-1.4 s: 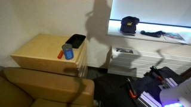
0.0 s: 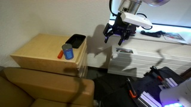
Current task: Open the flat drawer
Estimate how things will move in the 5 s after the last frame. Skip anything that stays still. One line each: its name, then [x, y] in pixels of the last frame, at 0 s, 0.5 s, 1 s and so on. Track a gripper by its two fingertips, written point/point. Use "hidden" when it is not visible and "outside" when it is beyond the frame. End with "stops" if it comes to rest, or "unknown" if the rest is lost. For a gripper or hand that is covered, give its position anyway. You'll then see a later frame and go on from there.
gripper: [118, 44]/[106, 42] [108, 48]/[97, 46] [99, 53]/[89, 51] [96, 53]/[86, 50] [95, 60]/[87, 57] [91, 57]/[83, 54] [90, 56]/[82, 53] [89, 57]/[81, 54] [89, 59]/[81, 56] stops

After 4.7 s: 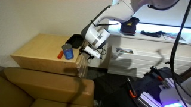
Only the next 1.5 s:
flat wooden drawer: [81, 53] [82, 53] [87, 54] [92, 54]
gripper: [88, 59]/[81, 55] [89, 58]/[81, 55] [102, 58]/[94, 56] [123, 59]/[115, 57]

